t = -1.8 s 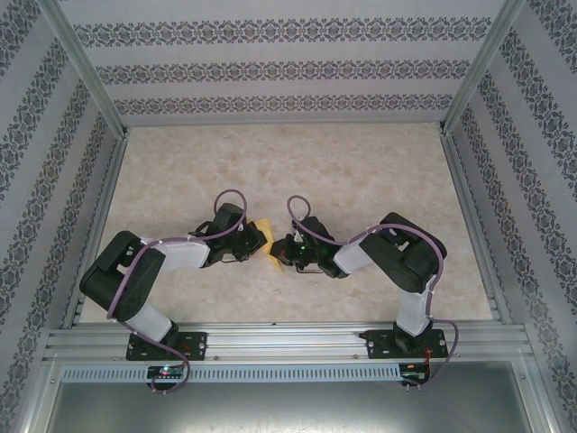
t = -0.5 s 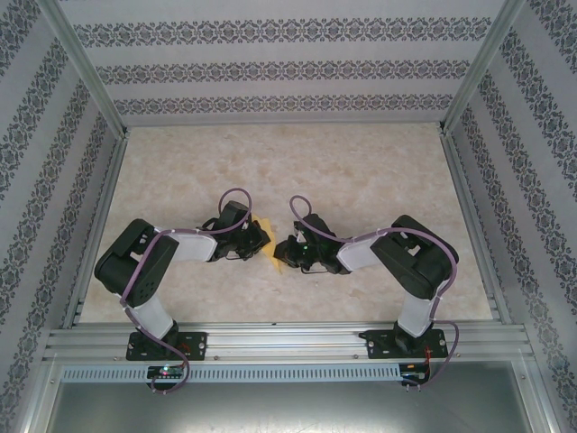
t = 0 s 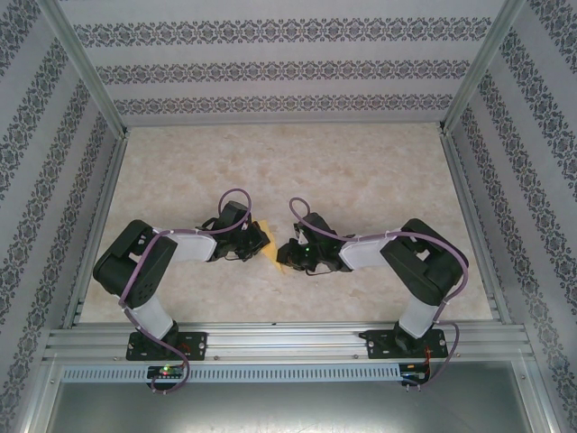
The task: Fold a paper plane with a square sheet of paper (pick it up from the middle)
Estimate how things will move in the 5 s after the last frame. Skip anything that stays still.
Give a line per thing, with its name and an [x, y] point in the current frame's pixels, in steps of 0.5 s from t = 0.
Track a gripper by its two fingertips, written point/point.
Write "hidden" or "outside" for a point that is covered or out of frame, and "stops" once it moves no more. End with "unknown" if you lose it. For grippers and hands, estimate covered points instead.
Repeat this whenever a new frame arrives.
robot's left gripper: [267, 243]/[268, 243] [267, 243]/[268, 243] [266, 243]/[267, 243] [266, 243]/[267, 243] [266, 242]/[266, 242] [266, 243]/[266, 242] [266, 243]/[266, 243] [266, 243]/[266, 243] [264, 226]/[268, 223] [267, 235]/[270, 232] [256, 234]/[259, 232]
robot's right gripper: [278, 259]/[281, 261] [277, 264]/[282, 265] [279, 265]/[284, 265] [270, 255]/[270, 255] [277, 267]/[277, 267] [281, 270]/[281, 270] [274, 258]/[274, 258] [271, 262]/[271, 262] [268, 263]/[269, 264] stops

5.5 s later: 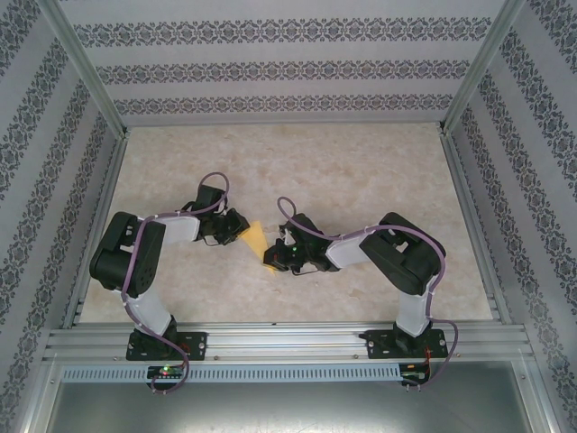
robot's left gripper: [245, 230]/[248, 228] [231, 220]/[234, 218] [249, 210]/[251, 208] [260, 233]/[261, 232] [260, 233]/[261, 232] [260, 233]/[261, 232] [261, 234]/[262, 233] [261, 234]/[262, 233] [261, 231]/[265, 228] [267, 246]/[271, 244] [263, 251]/[266, 249]
robot's right gripper: [264, 264]/[264, 264] [263, 264]/[263, 264] [262, 264]/[263, 264] [262, 264]/[263, 264] [262, 266]/[262, 266] [263, 268]/[264, 268] [272, 276]/[272, 276] [265, 264]/[265, 264] stops

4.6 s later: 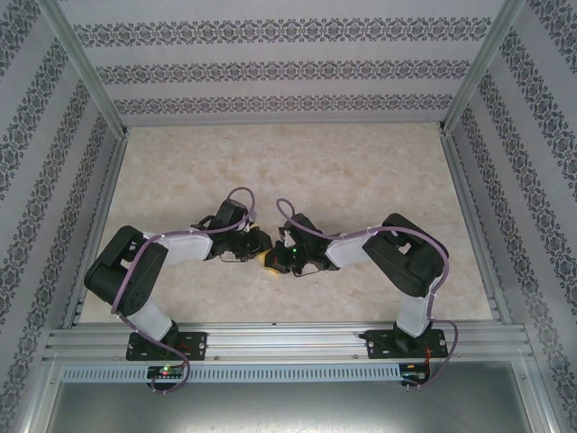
robot's left gripper: [269, 249]/[272, 247] [263, 250]/[265, 249] [251, 240]/[254, 238] [234, 229]/[236, 226] [239, 217]/[243, 214] [264, 246]/[266, 244] [264, 245]/[268, 243] [245, 226]/[260, 221] [240, 235]/[261, 227] [239, 239]/[250, 235] [236, 246]/[241, 244]
robot's right gripper: [265, 266]/[265, 267] [265, 267]/[265, 267] [264, 266]/[265, 266] [264, 266]/[264, 266] [263, 266]/[263, 266] [263, 266]/[264, 266] [278, 278]/[279, 278] [286, 256]/[292, 258] [276, 245]/[282, 247] [267, 244]/[274, 247] [261, 247]/[269, 249]

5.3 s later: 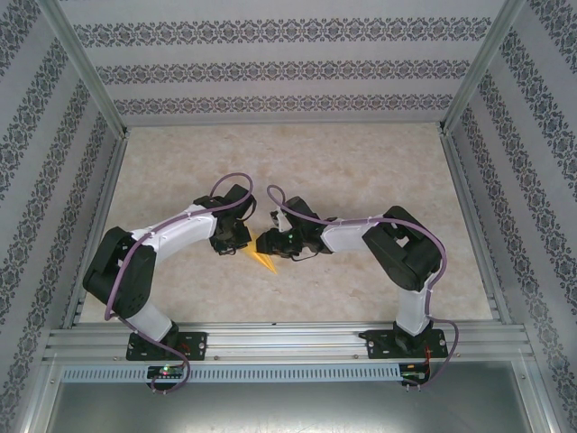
yellow paper plane: [254, 244] [254, 244] [254, 244] [257, 241] [263, 233] [277, 220] [287, 218] stops
robot's left gripper: [234, 248]/[240, 246] [234, 248]/[240, 246] [234, 247]/[240, 245] [234, 246]/[240, 243] [230, 249]/[237, 246] [209, 242]/[217, 237] [204, 243]/[213, 238] [204, 244]/[213, 238] [195, 237]/[209, 230] [140, 220]/[172, 205] [152, 213]/[184, 206]
robot's right gripper: [257, 250]/[266, 252] [256, 251]/[267, 253] [254, 257]/[264, 256] [256, 256]/[264, 255] [263, 256]/[263, 256] [285, 224]/[286, 223] [289, 234]/[293, 234] [288, 233]/[294, 233] [287, 199]/[303, 199] [390, 187]/[424, 194] [376, 198]/[407, 199]

